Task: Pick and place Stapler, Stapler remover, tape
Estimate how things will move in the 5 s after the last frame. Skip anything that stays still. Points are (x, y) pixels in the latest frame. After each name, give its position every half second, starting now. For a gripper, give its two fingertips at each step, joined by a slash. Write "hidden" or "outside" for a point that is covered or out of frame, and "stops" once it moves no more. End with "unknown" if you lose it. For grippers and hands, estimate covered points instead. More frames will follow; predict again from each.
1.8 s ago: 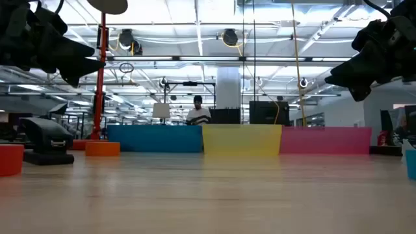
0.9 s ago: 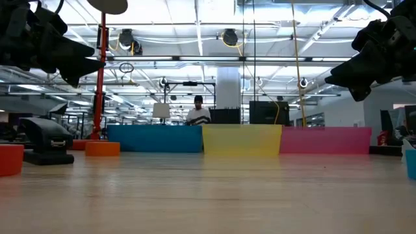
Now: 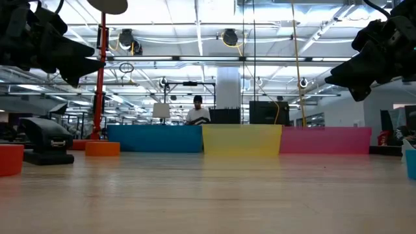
robot's left gripper: (106, 66)/(96, 54) (106, 66)/(96, 54) (106, 66)/(96, 54) (106, 66)/(96, 54) (108, 44)/(100, 23) (117, 32)/(109, 10) (133, 71)/(137, 56) (124, 98)/(137, 86) (93, 118)/(111, 112) (94, 129)/(109, 127) (93, 129)/(108, 128)
robot's right gripper: (330, 83)/(327, 89) (327, 73)/(324, 80) (321, 47)/(318, 55) (320, 43)/(318, 51) (318, 47)/(316, 55) (318, 47)/(316, 55) (318, 47)/(316, 55) (318, 52)/(316, 60) stops

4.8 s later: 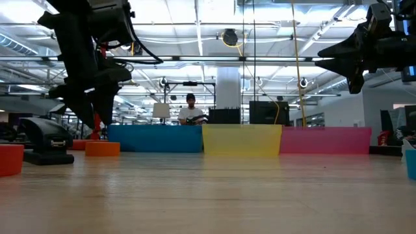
orange tape roll: (103, 149) (103, 149) (103, 148) (103, 148) (167, 55) (193, 18) (196, 14) (196, 14) (196, 14) (194, 18) (195, 22)
robot's left gripper: (95, 129)/(110, 127) (87, 138)/(102, 139) (84, 155)/(97, 158) (96, 153)/(98, 154) (178, 55)/(180, 51) (200, 32)/(200, 28) (201, 30)/(202, 26) (202, 28)/(202, 25) (202, 29)/(202, 25) (201, 32)/(201, 29) (201, 33)/(202, 29)
robot's right gripper: (317, 55)/(316, 63) (317, 55)/(316, 63) (317, 56)/(316, 64) (317, 56)/(316, 63) (315, 25)/(312, 33) (275, 11)/(274, 13) (241, 4)/(241, 9) (218, 6)/(221, 13) (206, 10)/(210, 16) (198, 10)/(202, 15) (199, 23)/(202, 25)

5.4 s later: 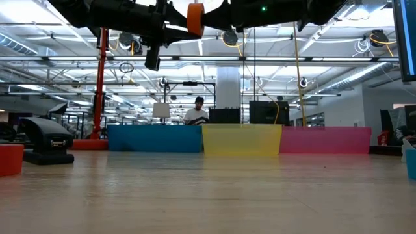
orange tape roll: (196, 20) (198, 26) (239, 81) (302, 114) (323, 121) (327, 127) hidden hidden hidden hidden hidden
robot's left gripper: (201, 35)/(201, 31) (200, 41)/(201, 32) (194, 61)/(200, 42) (192, 66)/(200, 43) (192, 67)/(200, 43) (192, 66)/(200, 43) (193, 65)/(200, 41) (193, 64)/(200, 40) (192, 66)/(200, 43) (187, 74)/(195, 52) (187, 74)/(195, 53)
robot's right gripper: (199, 20)/(202, 22) (202, 29)/(203, 30) (242, 80)/(243, 80) (307, 111)/(307, 110) (330, 117)/(331, 116) (329, 125)/(330, 124) (331, 134)/(332, 131) (328, 132)/(333, 127) (314, 109)/(320, 109) (338, 80)/(343, 86) (409, 76)/outside

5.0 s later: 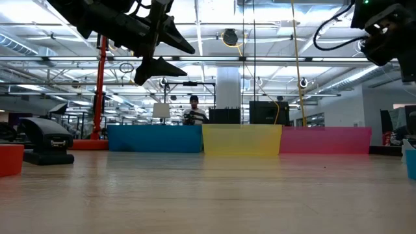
red tape roll: (4, 160) (4, 160) (4, 160) (4, 160) (4, 160) (4, 160) (4, 160) (3, 160) (37, 119) (147, 2) hidden
robot's left gripper: (187, 74)/(195, 53) (153, 95)/(160, 68) (25, 108)/(52, 75) (25, 85)/(50, 56) outside/(14, 46) outside/(32, 59) outside/(13, 122) outside (29, 113)/(35, 110) outside outside
robot's right gripper: (409, 75)/outside (365, 64)/(369, 72) (341, 56)/(344, 65) (309, 59)/(310, 65) (308, 69)/(309, 75) (308, 69)/(309, 75) (308, 69)/(309, 75) (308, 69)/(309, 75) (307, 67)/(308, 73) (295, 44)/(295, 51) outside

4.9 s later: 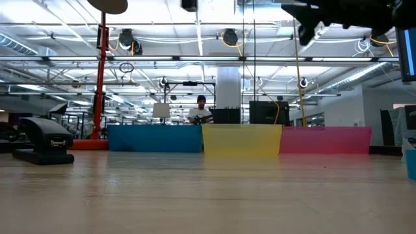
red tape roll: hidden hidden hidden hidden hidden (241, 0) (254, 44) (284, 91) (317, 123) (332, 135) (328, 135)
robot's left gripper: outside outside outside outside outside outside (245, 1)/outside (242, 17)/outside (241, 20)/outside stops
robot's right gripper: outside/(282, 5) outside outside outside outside/(234, 8) outside/(237, 0) (246, 38)/(245, 40) (291, 93)/(292, 93) (320, 121)/(321, 121) (339, 132)/(339, 131) (331, 135)/(332, 134)

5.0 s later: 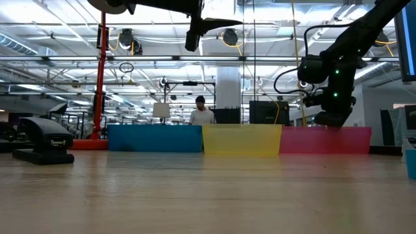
red tape roll: (328, 135) (322, 136) (315, 137) (312, 138) hidden hidden hidden hidden hidden hidden hidden
robot's left gripper: (240, 21)/outside (240, 23)/outside (240, 23)/outside (240, 23)/outside (240, 22)/outside (240, 22)/outside (243, 14)/outside (240, 8)/outside outside outside outside
robot's right gripper: (331, 135)/(332, 134) (312, 132)/(313, 131) (311, 138)/(312, 136) (315, 136)/(316, 135) (311, 134)/(315, 131) (307, 103)/(312, 102) (320, 56)/(320, 67) (341, 44)/(341, 59) (344, 29)/(340, 46) (409, 39)/(392, 59) outside

